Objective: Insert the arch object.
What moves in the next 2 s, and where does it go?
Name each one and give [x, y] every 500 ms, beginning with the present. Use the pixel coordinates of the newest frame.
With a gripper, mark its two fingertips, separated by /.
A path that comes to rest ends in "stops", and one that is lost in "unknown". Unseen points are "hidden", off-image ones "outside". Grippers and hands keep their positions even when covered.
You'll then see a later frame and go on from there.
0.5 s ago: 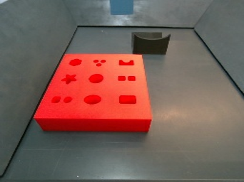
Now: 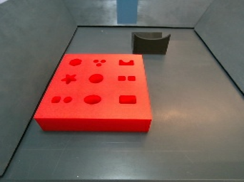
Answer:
blue arch block: [127, 8] [133, 21] [130, 40] [129, 41] [127, 43]
robot gripper: outside [123, 16]/[146, 15] [121, 36]/[141, 36] [119, 38]/[139, 39] [118, 41]/[137, 41]

